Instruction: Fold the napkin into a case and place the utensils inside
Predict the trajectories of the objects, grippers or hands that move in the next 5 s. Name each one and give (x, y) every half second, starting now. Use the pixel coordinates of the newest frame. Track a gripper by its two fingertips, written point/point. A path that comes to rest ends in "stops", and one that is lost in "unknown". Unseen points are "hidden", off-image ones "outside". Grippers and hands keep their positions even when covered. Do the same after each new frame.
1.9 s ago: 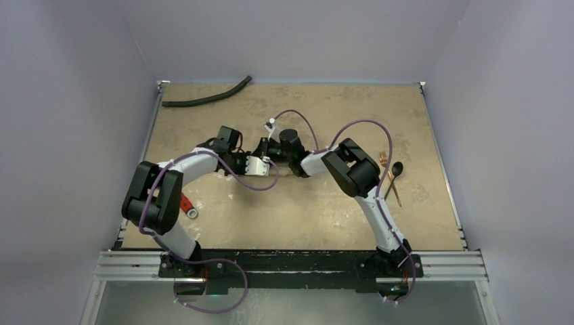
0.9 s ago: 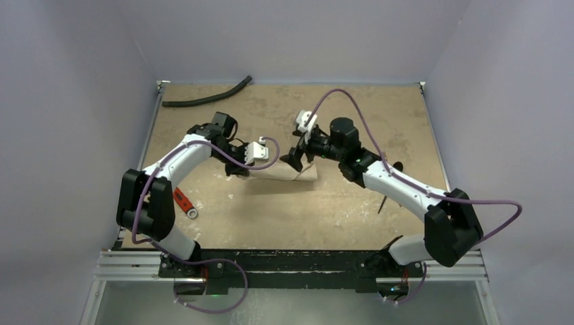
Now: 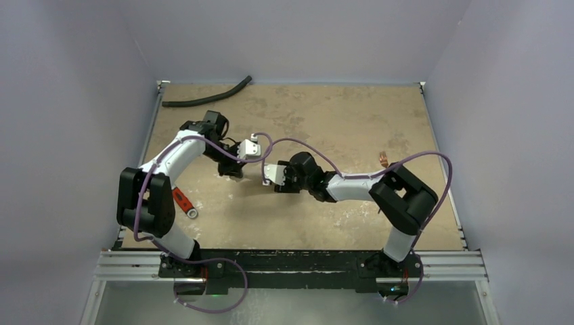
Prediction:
beige cloth napkin: (272, 179) (269, 192) (267, 206) (266, 207) (268, 205) (268, 204) (268, 204) (267, 202) (265, 199) stops
robot's left gripper: (242, 174)/(242, 176) (241, 172)/(240, 174) (237, 201)/(236, 202) (237, 203)/(237, 203) (237, 203)/(237, 204) (238, 204)/(237, 205) (238, 204)/(238, 204) (235, 194)/(238, 198) (225, 142)/(235, 159) (238, 169)/(242, 179) (242, 178)/(242, 183)
robot's right gripper: (284, 182)/(285, 169) (280, 191)/(280, 191) (283, 216)/(283, 214) (289, 211)/(289, 193) (285, 161)/(285, 161) (263, 200)/(263, 200) (260, 199)/(260, 199) stops

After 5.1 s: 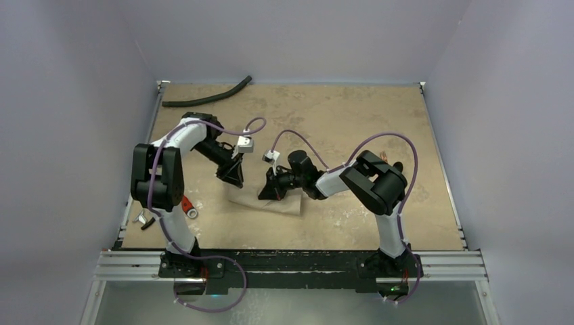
beige cloth napkin: (264, 198) (268, 196) (272, 188) (276, 181) (279, 174) (273, 167) (270, 162) stops
copper fork: (391, 179) (391, 179) hidden hidden hidden hidden (391, 179) (391, 179) (390, 179) (382, 175) (372, 167)
black spoon: (389, 187) (389, 187) (389, 187) (389, 187) (389, 187) (389, 187) (389, 187) (389, 187) (389, 187) (383, 186) (376, 182)
robot's left gripper: (245, 183)/(244, 186) (241, 194)/(241, 195) (244, 199)/(244, 199) (250, 196)/(250, 196) (253, 189)/(256, 190) (246, 170)/(253, 175) (230, 144)/(243, 155) (194, 112)/(218, 122) (203, 121)/(225, 129) stops
robot's right gripper: (259, 196)/(259, 196) (261, 190)/(261, 190) (269, 183)/(269, 182) (287, 190)/(287, 190) (290, 172)/(292, 171) (324, 135)/(344, 137) (371, 135)/(392, 149) (377, 159)/(395, 170) (377, 161)/(391, 170) (376, 162)/(377, 163) (361, 146)/(368, 151)

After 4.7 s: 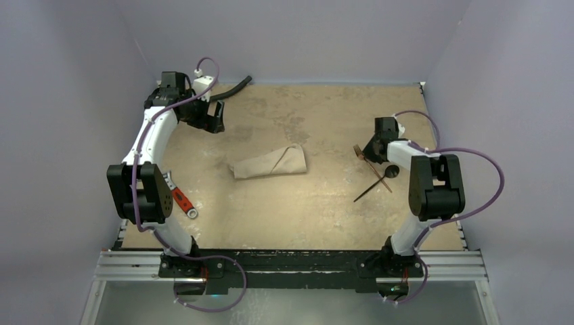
copper fork: (373, 168) (370, 166) (369, 167) (362, 173) (358, 173) (353, 174) (349, 176) (337, 157) (324, 140) (311, 133) (297, 136)
black spoon: (377, 183) (375, 181) (374, 182) (370, 186) (365, 192) (360, 197) (350, 208) stops
robot's left gripper: (203, 121)/(224, 129) (203, 121)/(224, 129) (202, 119)/(223, 127) (202, 119)/(223, 127) (202, 119)/(223, 127) (202, 122)/(223, 130) (203, 124)/(224, 132) (224, 128)/(243, 139) (280, 142)/(295, 156) (298, 151)/(307, 158) (292, 159)/(292, 159)
robot's right gripper: (366, 156)/(366, 156) (362, 151)/(371, 157) (359, 159)/(369, 164) (348, 164)/(361, 169) (348, 169)/(370, 172) (347, 171)/(361, 172) (351, 168)/(351, 168) (341, 160)/(341, 160) (329, 131)/(329, 131) (317, 124)/(317, 124) (311, 118)/(326, 126)

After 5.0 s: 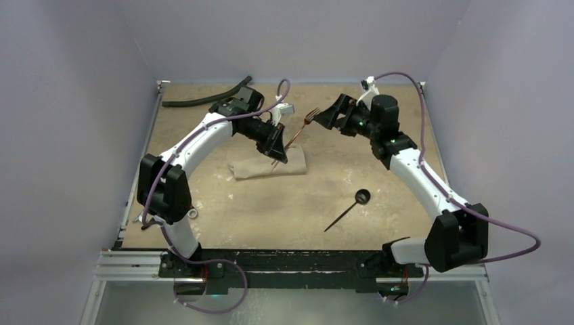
copper fork: (296, 136) (289, 155) (288, 159) (305, 158) (308, 157) (304, 156) (300, 155) (292, 158) (286, 161) (283, 164) (278, 166)
robot's left gripper: (288, 160)/(288, 161) (279, 177)/(280, 177) (277, 179)/(278, 180) (251, 149)/(261, 159) (230, 153)/(237, 162) (230, 154)/(236, 162) (230, 156)/(235, 163) (230, 159)/(234, 164) stops
robot's right gripper: (314, 118)/(330, 122) (307, 134)/(313, 129) (310, 136)/(310, 136) (330, 145)/(330, 145) (330, 147)/(330, 147) (327, 144)/(327, 144) (323, 145)/(323, 145) (315, 151)/(315, 151) (310, 154)/(310, 154) (308, 159)/(308, 159) (303, 161)/(303, 161)

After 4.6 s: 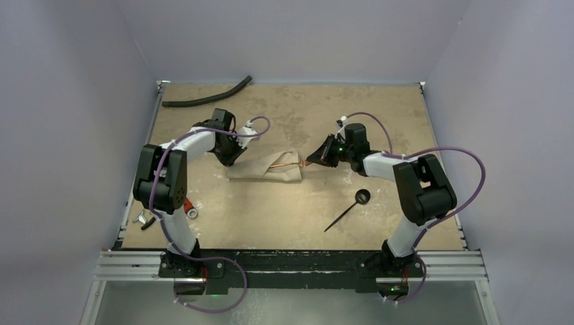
copper fork: (283, 165) (277, 166) (271, 167) (267, 167) (267, 169) stops
black spoon: (349, 209) (349, 209) (349, 209) (349, 209) (349, 209) (349, 209) (349, 209) (349, 209) (348, 209) (341, 202) (331, 181)
robot's left gripper: (231, 162)/(232, 165) (231, 162)/(232, 165) (231, 163)/(232, 165) (231, 163)/(232, 165) (231, 163)/(232, 165) (231, 164)/(232, 165) (225, 152)/(238, 169) (219, 137)/(235, 154) (215, 130)/(233, 145) (216, 129)/(235, 144) (251, 138)/(267, 156)
robot's right gripper: (307, 159)/(307, 159) (300, 163)/(300, 163) (296, 160)/(296, 160) (289, 159)/(289, 159) (282, 158)/(291, 162) (287, 152)/(304, 156) (342, 157)/(363, 169) (350, 199)/(372, 212) (342, 202)/(358, 211) (344, 199)/(344, 199) (335, 175)/(335, 175)

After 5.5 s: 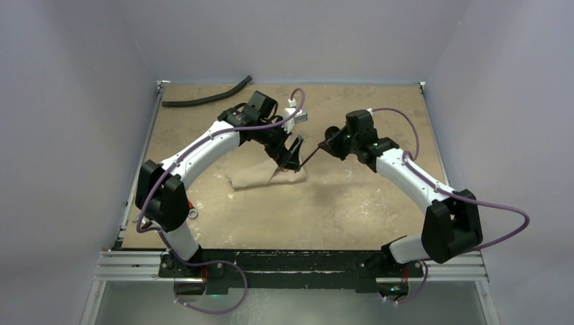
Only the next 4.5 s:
black spoon: (317, 149) (309, 153) (300, 157) (296, 164) (300, 176) (294, 168) (290, 161) (290, 160) (293, 163) (302, 167)
robot's left gripper: (288, 154)/(300, 169) (293, 165)/(294, 166) (283, 168)/(283, 169) (272, 174)/(272, 174) (273, 174)/(273, 175) (266, 166)/(266, 166) (264, 163)/(264, 163) (264, 162)/(265, 163) (254, 157)/(261, 161) (227, 161)/(238, 170)
robot's right gripper: (321, 146)/(321, 146) (311, 140)/(311, 140) (310, 135)/(323, 145) (311, 153)/(322, 150) (321, 150)/(336, 147) (316, 169)/(327, 165) (315, 164)/(321, 162) (309, 161)/(312, 160) (315, 159)/(315, 159) (327, 171)/(327, 171)

